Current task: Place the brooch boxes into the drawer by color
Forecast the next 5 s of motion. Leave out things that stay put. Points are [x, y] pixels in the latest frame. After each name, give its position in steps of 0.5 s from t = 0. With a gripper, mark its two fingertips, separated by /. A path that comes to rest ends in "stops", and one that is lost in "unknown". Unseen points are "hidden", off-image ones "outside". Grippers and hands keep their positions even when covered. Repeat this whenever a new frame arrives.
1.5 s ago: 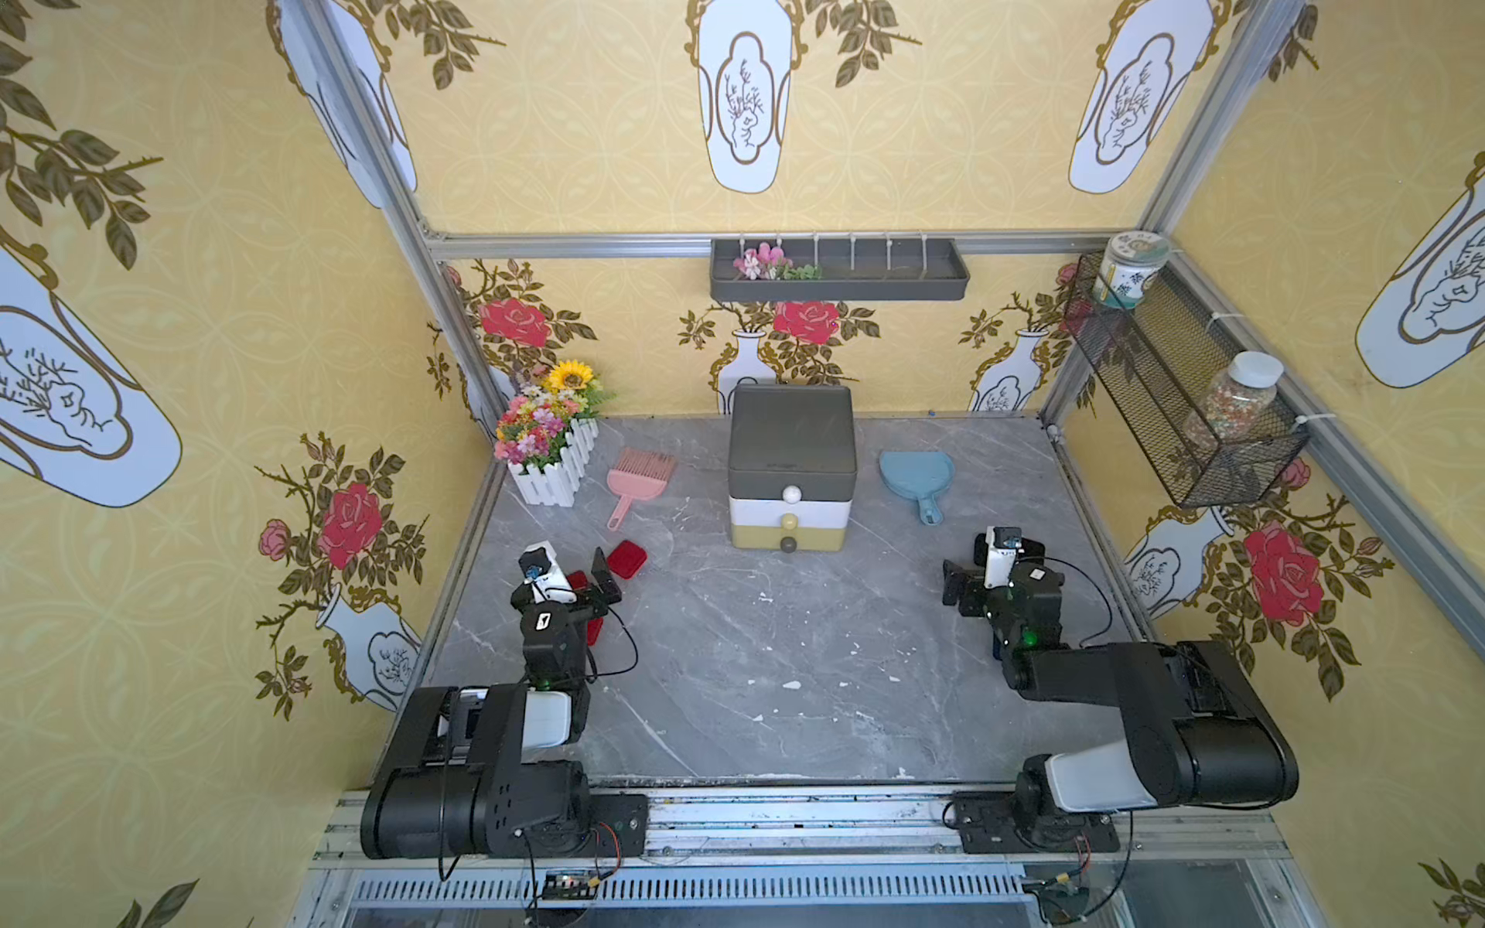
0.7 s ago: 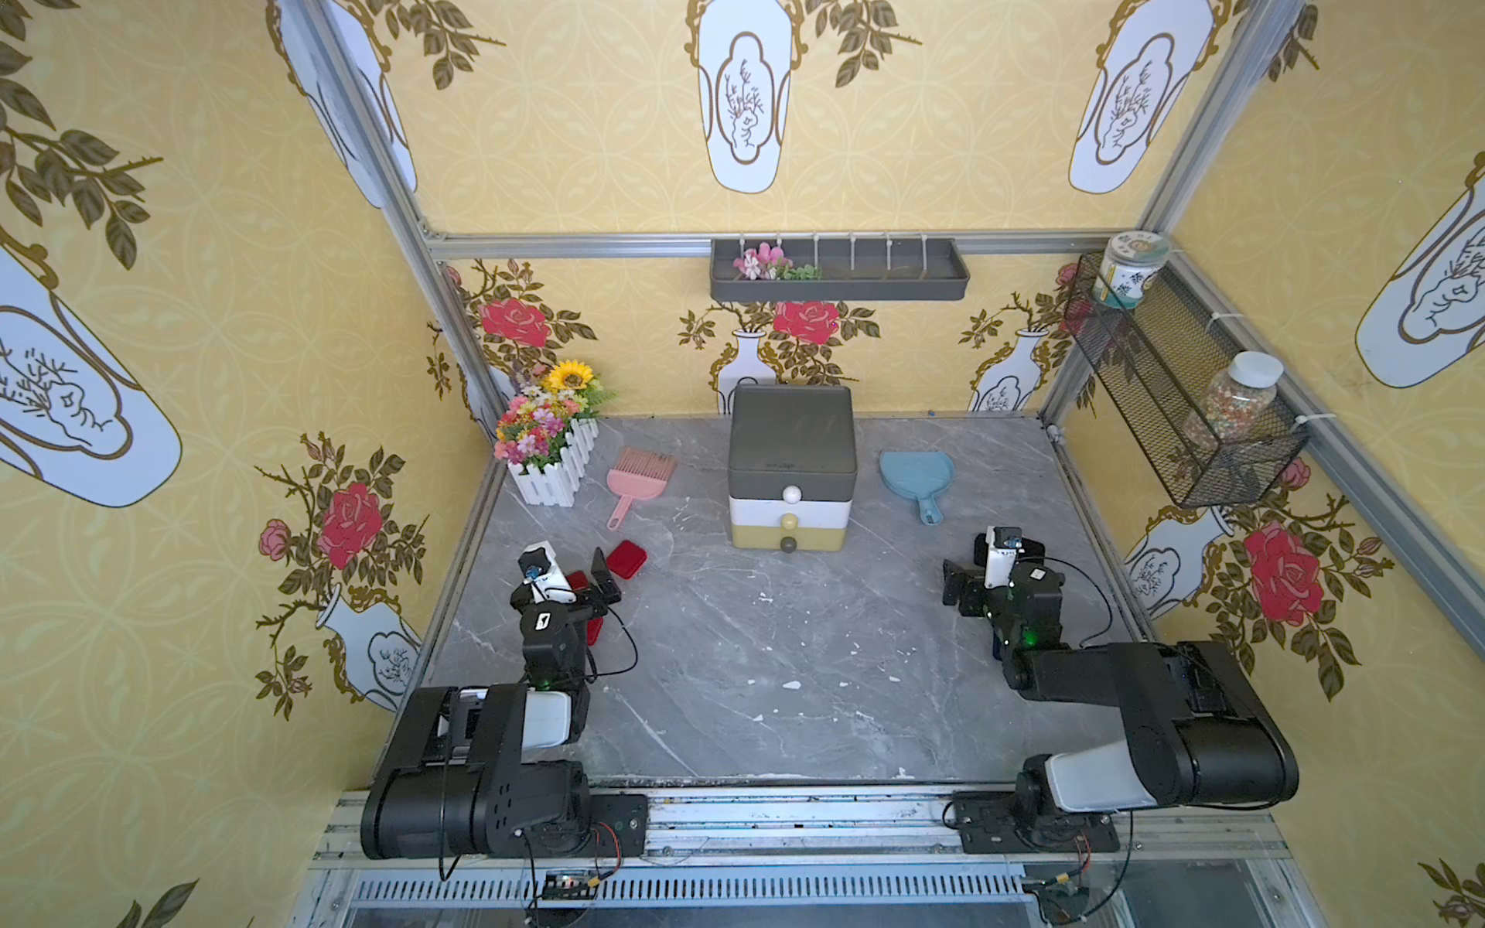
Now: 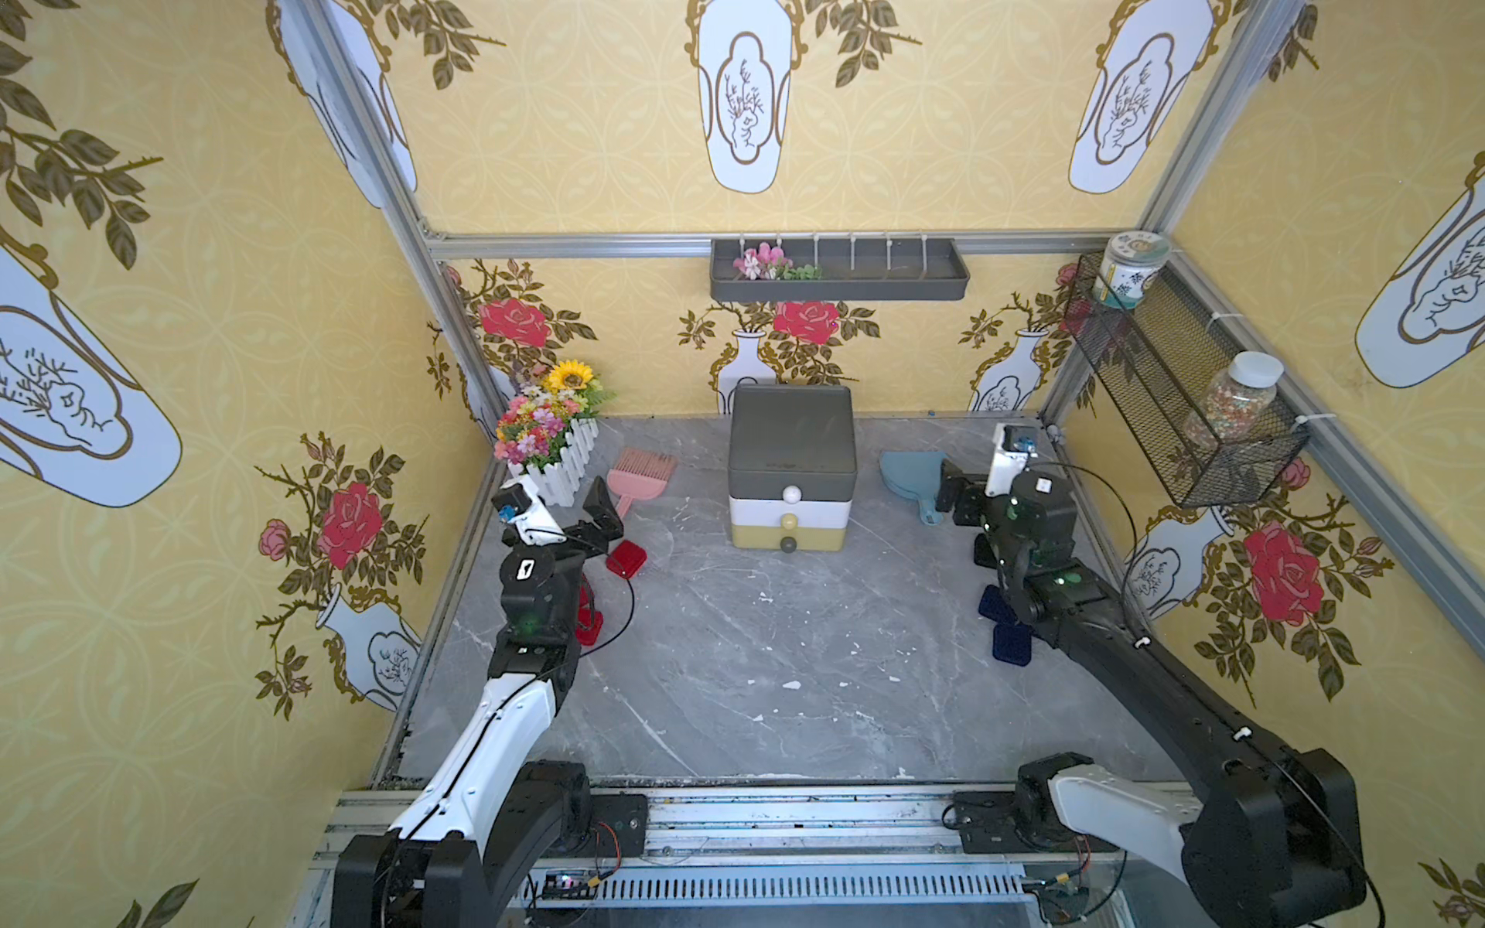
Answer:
grey drawer with white knob: [791, 462] [791, 462] [791, 462] [791, 462] [791, 462] [787, 488] [784, 512] stops
robot's left gripper: [543, 498]/[601, 480] [603, 511]/[656, 499] [608, 521]/[660, 510] [608, 523]/[660, 512] [608, 523]/[660, 511] [601, 519]/[654, 506] [595, 520]/[649, 505] [595, 523]/[649, 508] [594, 523]/[648, 507] [632, 539]/[678, 520] [661, 537]/[702, 520]
robot's right gripper: [942, 464]/[1004, 467] [773, 527]/[823, 522] [764, 500]/[810, 510] [771, 495]/[798, 502] [778, 494]/[793, 498] [773, 519]/[790, 522] [766, 569]/[784, 569] [763, 583]/[785, 584] [752, 583]/[805, 575] [949, 536]/[1017, 557] [974, 579]/[1033, 608]

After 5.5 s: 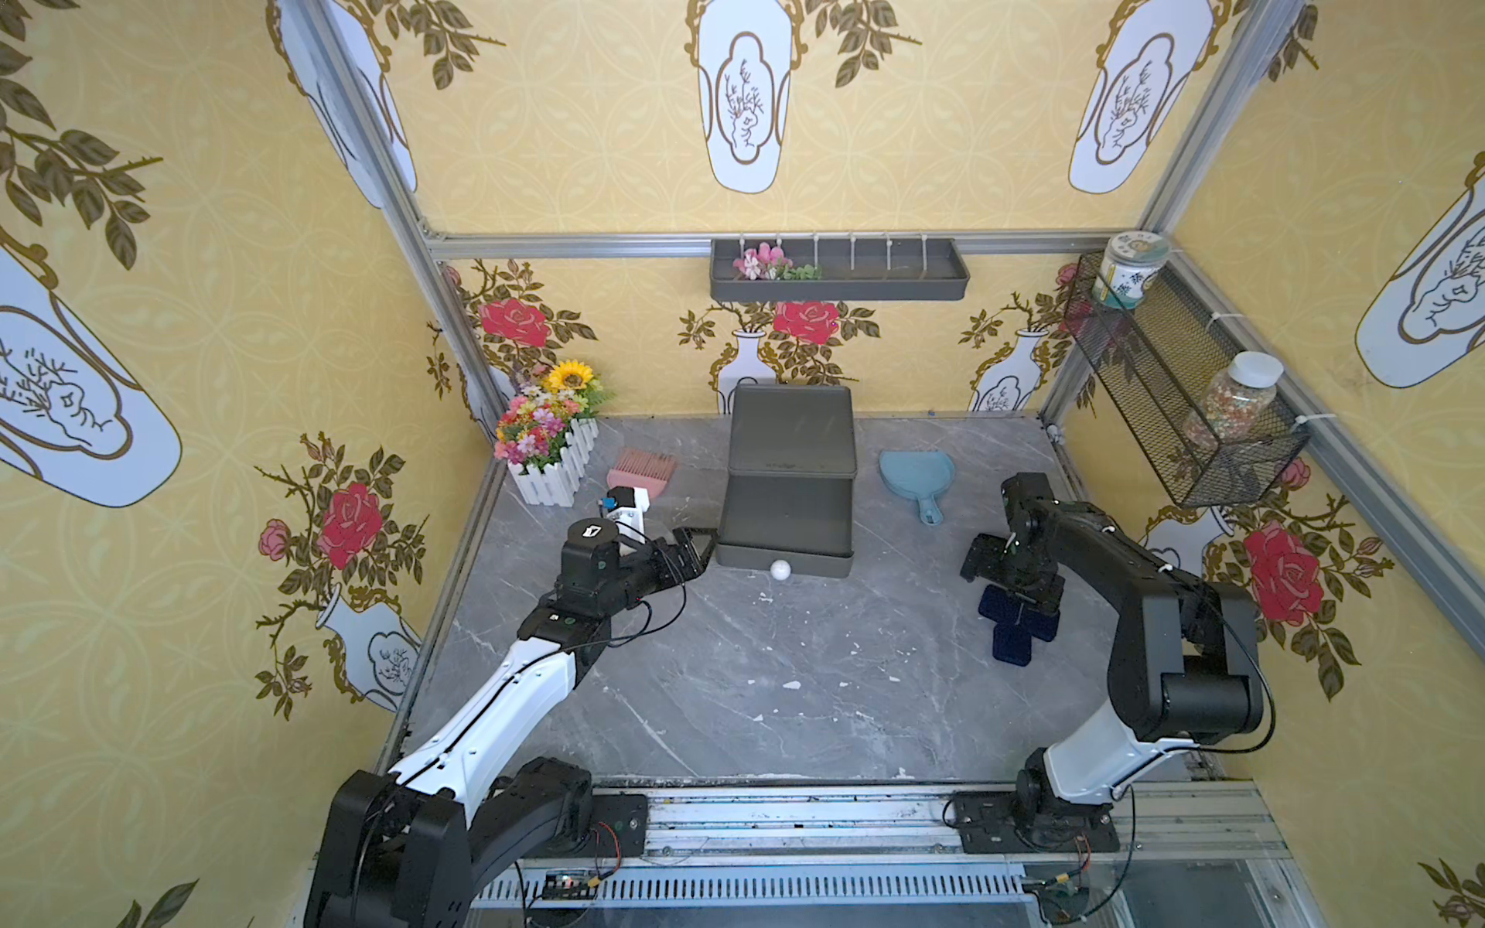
dark blue brooch box: [998, 603] [997, 603] [995, 603] [992, 603] [985, 601] [968, 564] [880, 513] [772, 503] [757, 512] stops
robot's left gripper: [679, 548]/[717, 534] [684, 551]/[723, 537] [702, 531]/[729, 520] [719, 531]/[743, 522] [717, 532]/[749, 521] [691, 511]/[730, 501] [622, 514]/[667, 495] [618, 528]/[663, 507] stops
robot's right gripper: [972, 579]/[1028, 605] [969, 583]/[1020, 604] [970, 586]/[1016, 603] [967, 588]/[1013, 604] [965, 592]/[1000, 604] [963, 576]/[997, 587] [854, 490]/[892, 487] [747, 510]/[783, 497] [740, 512]/[775, 501] [733, 516]/[782, 502] [742, 483]/[800, 471]

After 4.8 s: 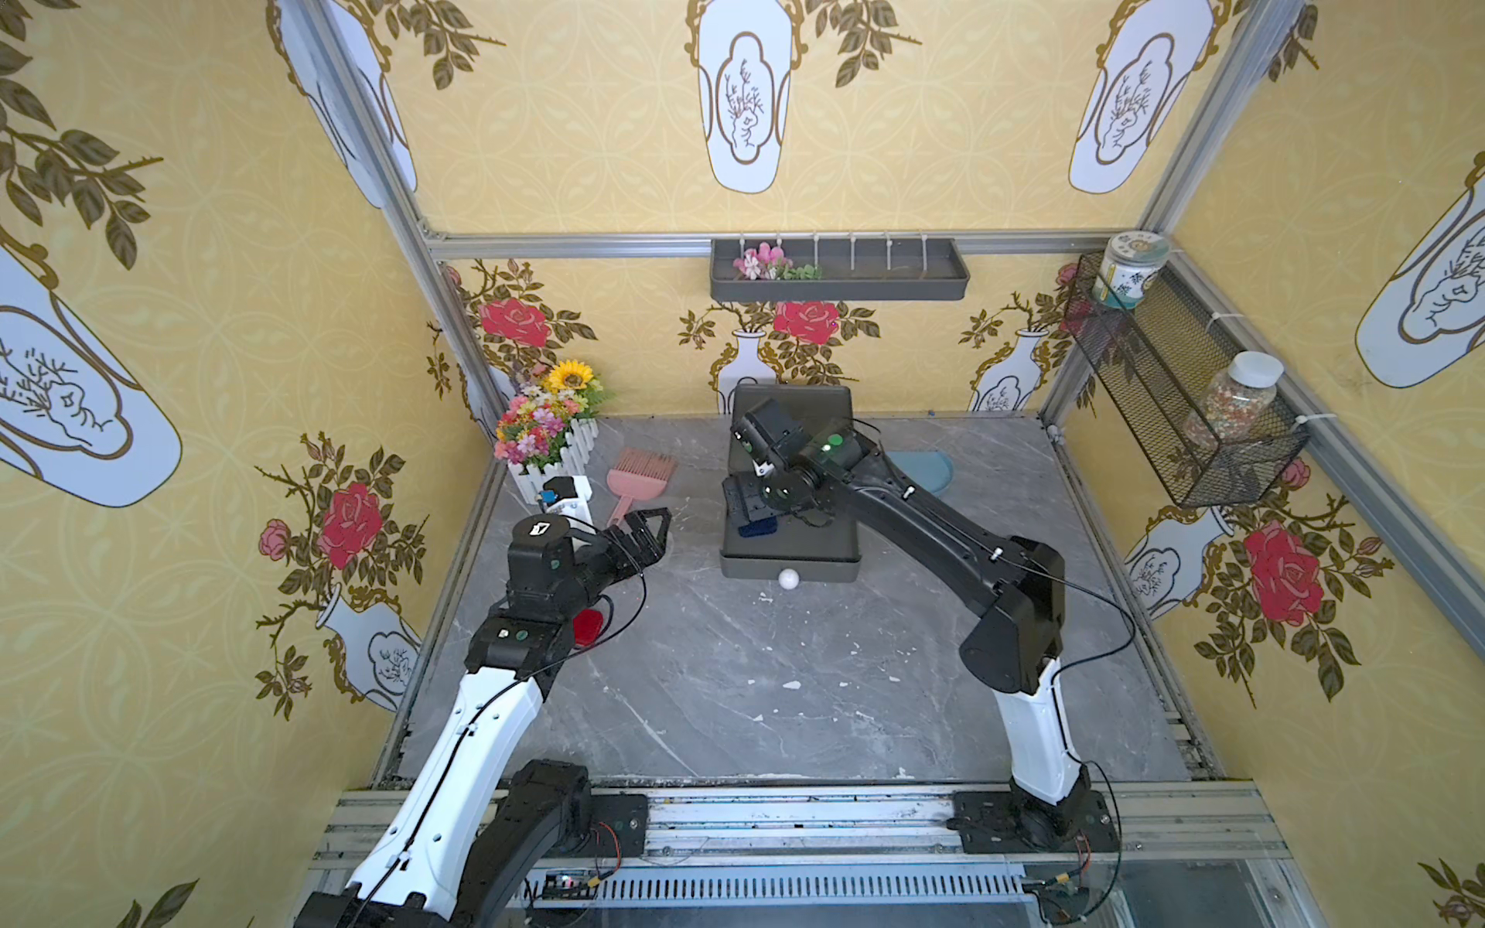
dark blue brooch box: hidden hidden [1039, 619] [1037, 618] [1033, 615] [992, 558] [896, 509] [814, 504] [792, 512] stops
robot's right gripper: [735, 506]/[789, 492] [858, 472]/[920, 474] [1009, 564]/[1068, 592] [1013, 596]/[1063, 628] [1010, 608]/[1040, 627] [983, 576]/[1015, 589] [877, 498]/[913, 497] [780, 510]/[813, 501] [779, 521]/[811, 510] [773, 523]/[819, 508] [774, 494]/[827, 480]

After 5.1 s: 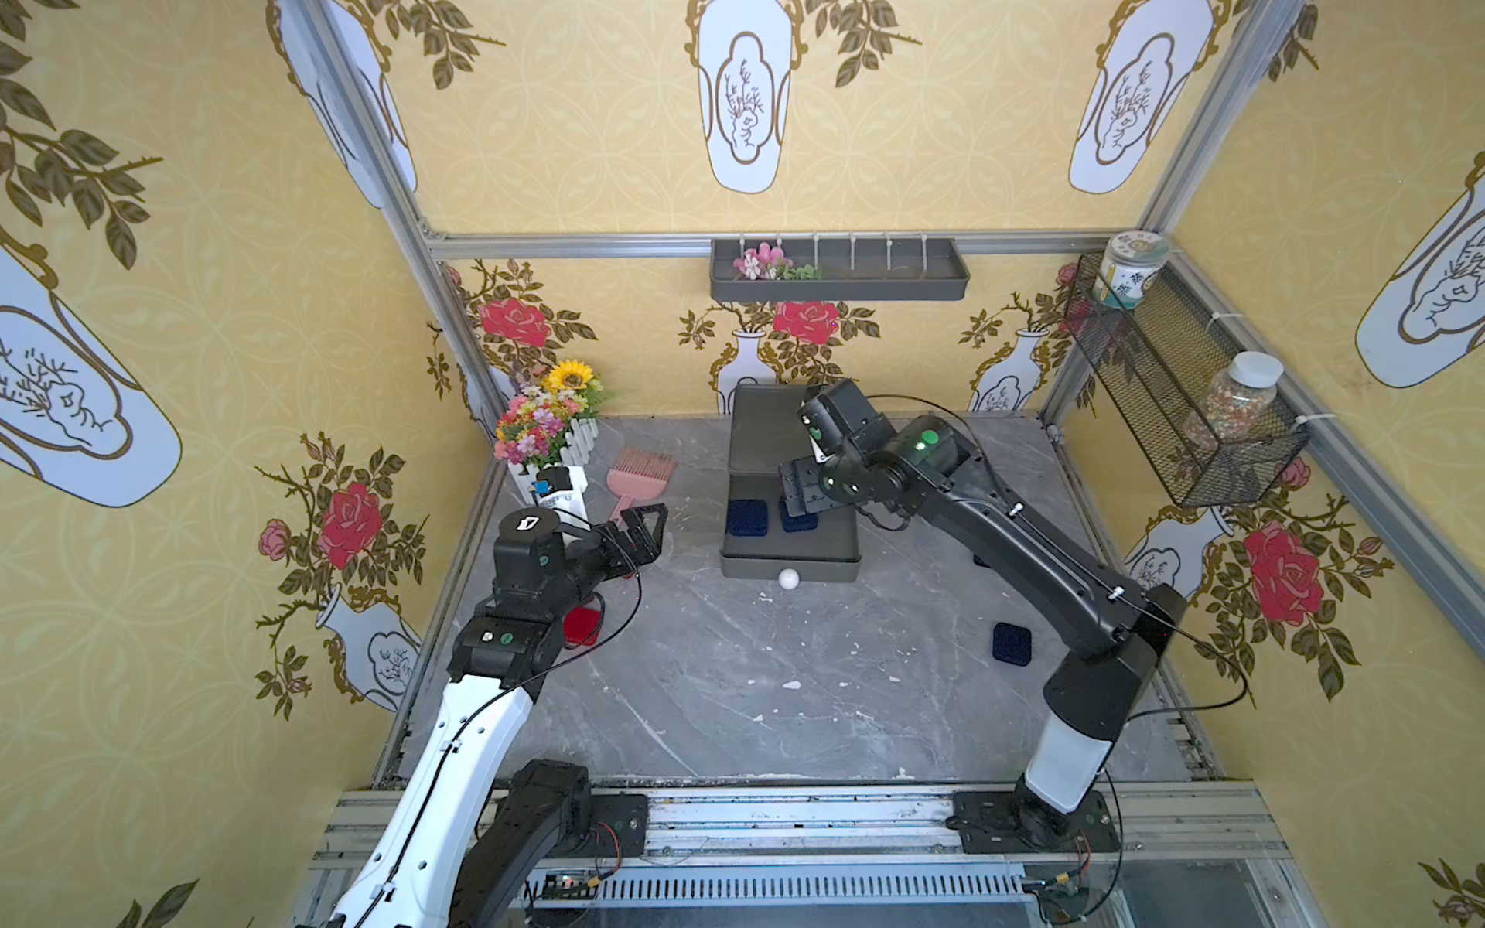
dark blue brooch box: [1012, 643] [1012, 643] [1012, 643] [1012, 643] [992, 639] [980, 598] [887, 515] [826, 520] [819, 538] [819, 541] hidden
robot's left gripper: [617, 526]/[665, 509] [656, 532]/[703, 524] [663, 534]/[708, 527] [665, 536]/[709, 528] [663, 535]/[708, 527] [659, 533]/[705, 525] [655, 525]/[702, 517] [648, 529]/[697, 521] stops
robot's right gripper: [789, 488]/[844, 475] [988, 556]/[1051, 578] [985, 601]/[1043, 628] [982, 618]/[1035, 644] [970, 627]/[1004, 641] [964, 593]/[996, 604] [875, 493]/[909, 495] [798, 511]/[832, 506] [800, 536]/[833, 530] [790, 517]/[839, 508] [779, 593]/[823, 581]

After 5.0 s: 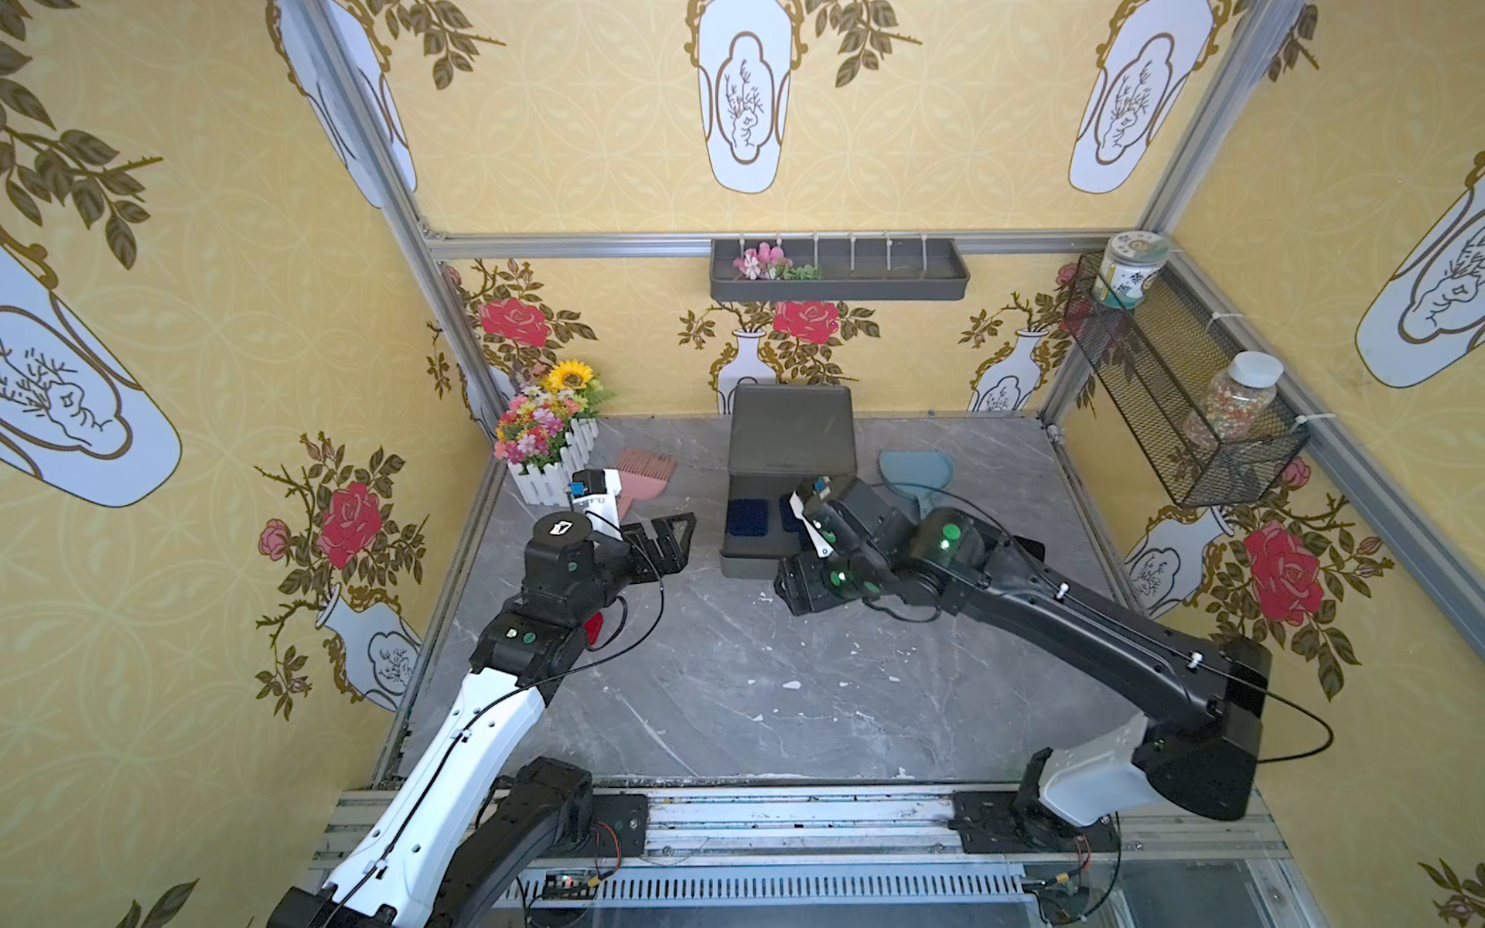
grey drawer with white knob: [791, 527] [791, 527] [791, 526] [791, 520] [798, 492] [796, 470] stops
robot's right gripper: [778, 585]/[824, 572] [763, 597]/[796, 596] [777, 583]/[804, 583] [781, 574]/[800, 574] [790, 538]/[808, 540] [781, 507]/[798, 509] [772, 498]/[804, 501] [823, 508]/[824, 508] [843, 499]/[845, 499] [834, 499]/[839, 500] [818, 565]/[840, 579]

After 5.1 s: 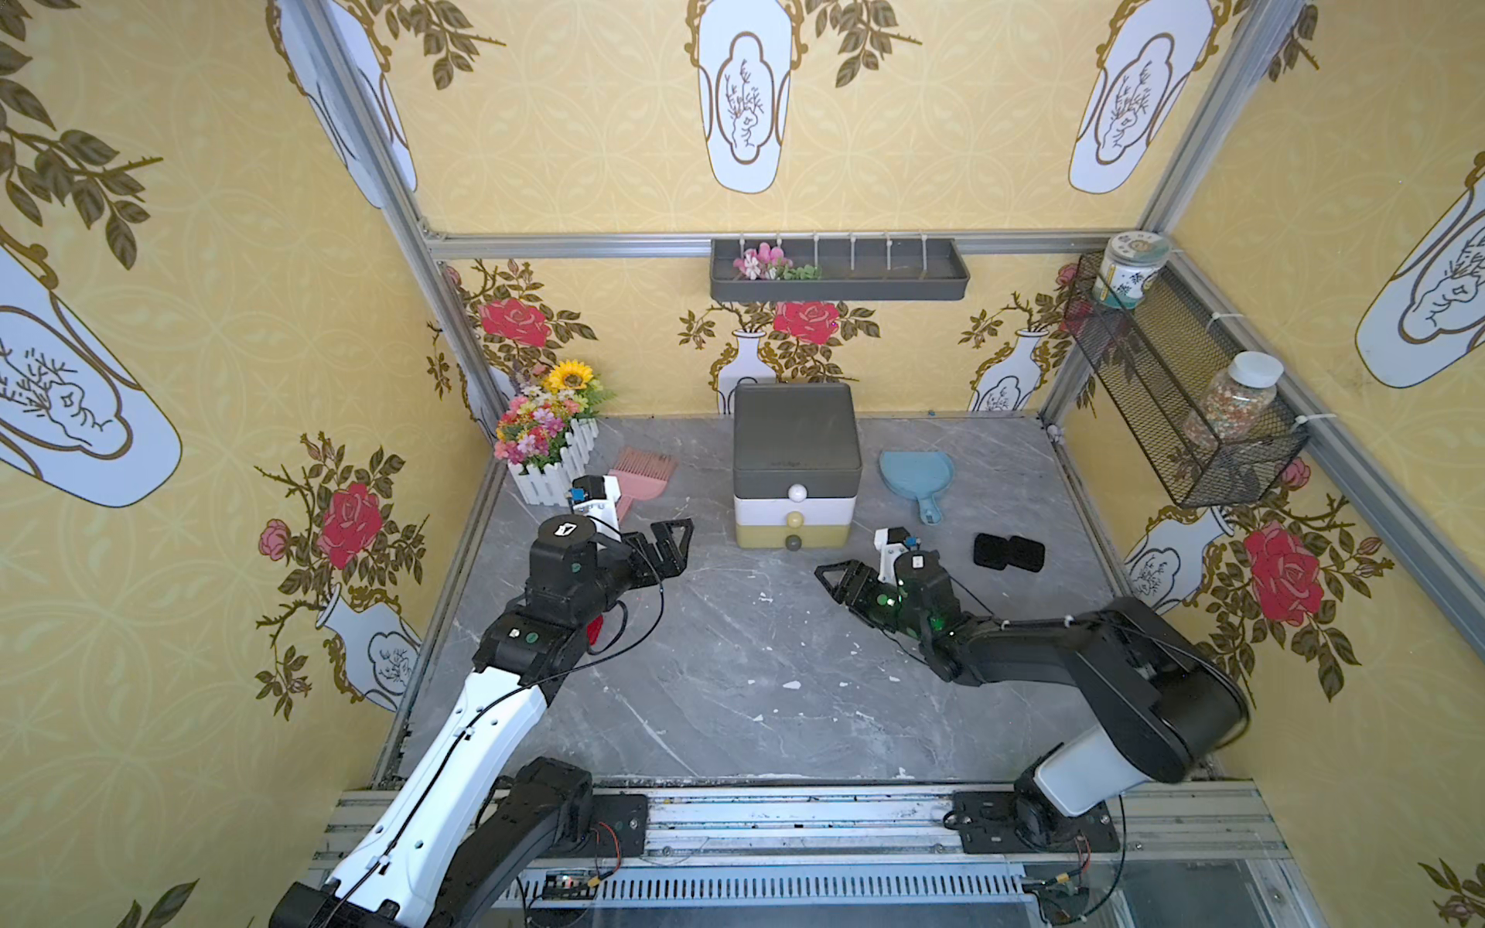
white drawer with yellow knob: [794, 494] [794, 494] [794, 494] [794, 494] [794, 494] [792, 492] [791, 496] [790, 512] [787, 531] [782, 538] [780, 541]
robot's right gripper: [817, 570]/[836, 586] [782, 534]/[787, 550] [792, 520]/[798, 538] [790, 515]/[798, 533] [790, 513]/[798, 529] [789, 508]/[795, 522] [789, 511]/[793, 519] [788, 540]/[792, 549] [784, 573]/[791, 581] [778, 582]/[784, 590] [772, 580]/[792, 596]

